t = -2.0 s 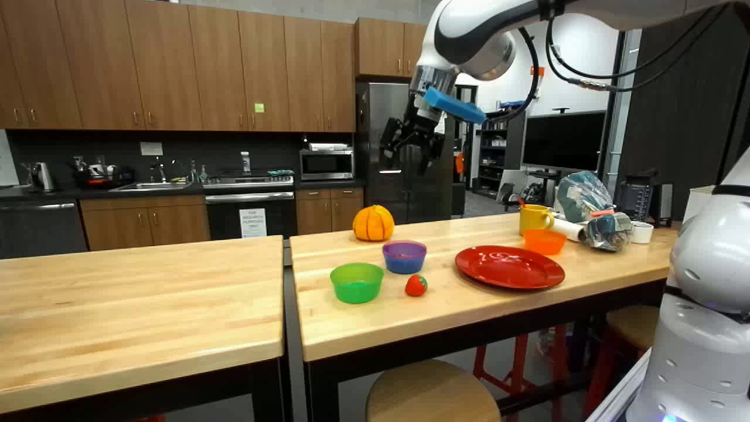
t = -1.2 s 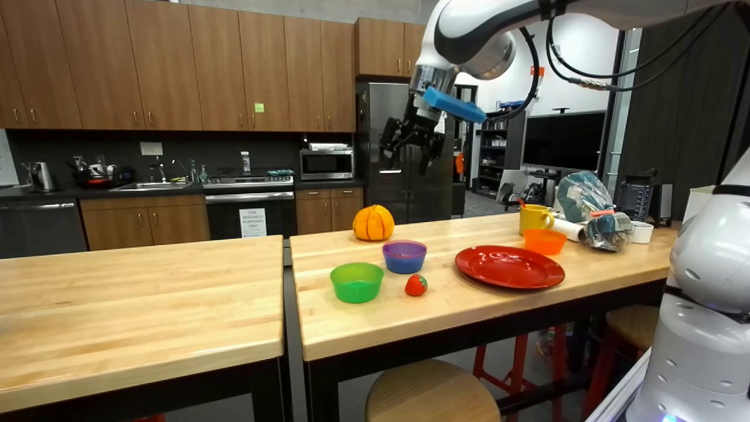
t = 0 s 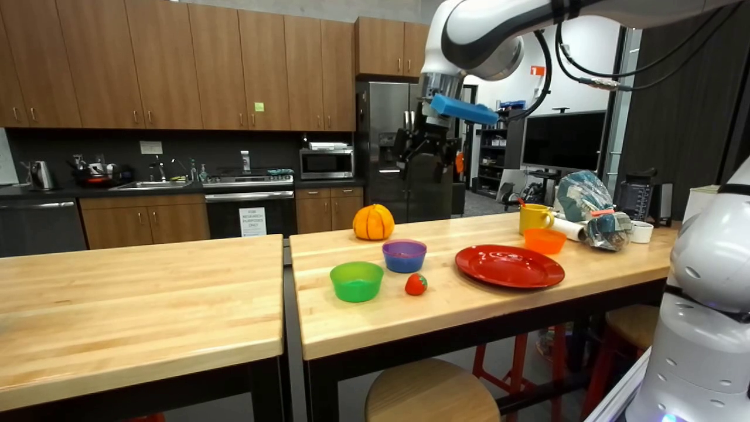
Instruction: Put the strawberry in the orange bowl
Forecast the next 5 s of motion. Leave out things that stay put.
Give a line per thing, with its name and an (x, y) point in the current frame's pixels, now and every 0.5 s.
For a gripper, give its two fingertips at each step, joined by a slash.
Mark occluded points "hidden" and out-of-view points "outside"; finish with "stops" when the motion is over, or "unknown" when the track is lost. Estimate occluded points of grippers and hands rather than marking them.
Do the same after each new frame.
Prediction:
red toy strawberry: (416, 285) (416, 285) (416, 285) (416, 285) (416, 285) (416, 285) (416, 285) (416, 285) (414, 285) (413, 283) (421, 261)
gripper: (434, 186)/(403, 183) (437, 196)/(406, 194) (441, 208)/(410, 208) (446, 221)/(414, 224) (441, 234)/(410, 238) (435, 247)/(404, 252) (431, 258)/(401, 264) (430, 271)/(401, 280) (425, 286)/(405, 293) (421, 287)/(405, 292) (424, 269)/(408, 273)

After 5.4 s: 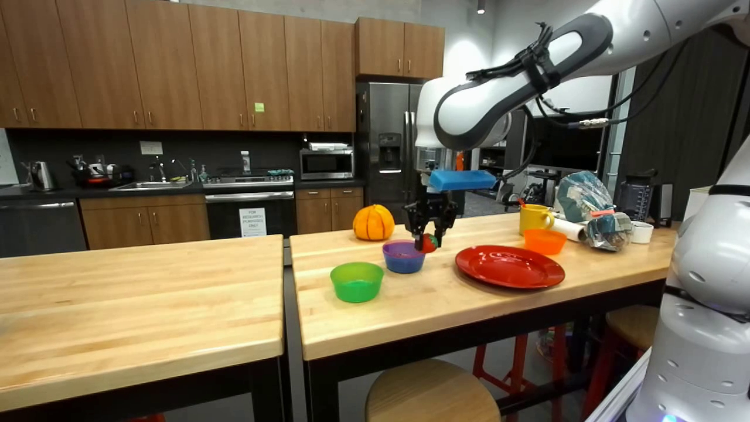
red toy strawberry: (428, 244) (433, 230) (438, 215) (441, 210) (442, 212) (446, 213) (453, 236) (424, 236) (406, 235) (399, 234) (400, 234)
gripper: (436, 248)/(419, 251) (445, 227)/(428, 228) (450, 215)/(433, 215) (450, 215)/(434, 215) (451, 219)/(435, 219) (455, 220)/(439, 220) (455, 214)/(433, 214) (463, 205)/(435, 204) (464, 204)/(436, 203) (457, 205)/(429, 204) (457, 206)/(429, 205)

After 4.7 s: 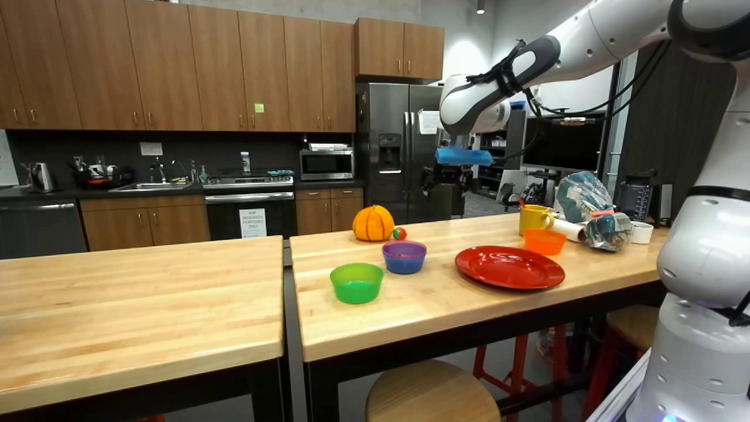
red toy strawberry: (400, 234) (400, 234) (400, 234) (400, 234) (400, 234) (400, 234) (400, 234) (403, 233) (415, 225) (431, 213) (445, 207)
gripper: (457, 204)/(429, 204) (452, 210)/(424, 209) (435, 219)/(411, 220) (425, 217)/(404, 220) (424, 217)/(404, 221) (421, 222)/(403, 228) (412, 225)/(398, 231) (408, 231)/(400, 234) (420, 225)/(412, 228) (438, 212)/(427, 214) (452, 206)/(440, 207)

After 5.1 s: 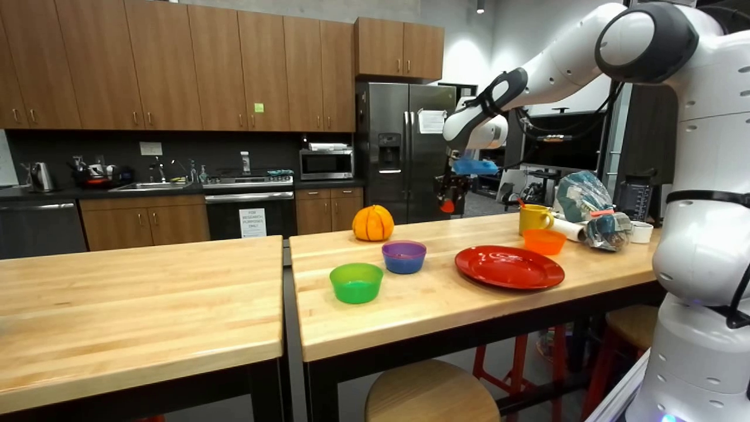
red toy strawberry: (446, 206) (450, 207) (454, 207) (459, 207) (465, 207) (478, 209) (493, 210) (508, 212) (523, 213) (526, 215) (516, 223)
gripper: (454, 206)/(442, 206) (465, 206)/(452, 206) (466, 206)/(453, 206) (466, 206)/(453, 206) (472, 206)/(459, 206) (486, 208)/(473, 208) (501, 209)/(487, 209) (516, 211)/(501, 211) (532, 214)/(516, 214) stops

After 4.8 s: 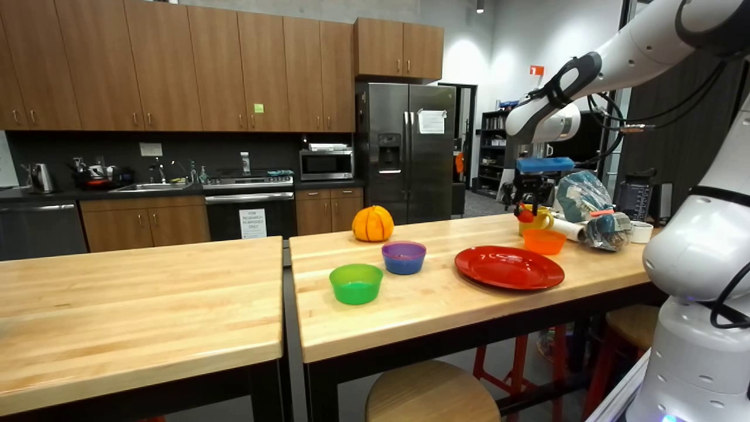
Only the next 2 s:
red toy strawberry: (525, 216) (502, 233) (479, 224) (465, 218) hidden
gripper: (534, 216)/(518, 217) (537, 214)/(513, 215) (522, 212)/(495, 212) (499, 213)/(475, 214) (482, 208)/(459, 209)

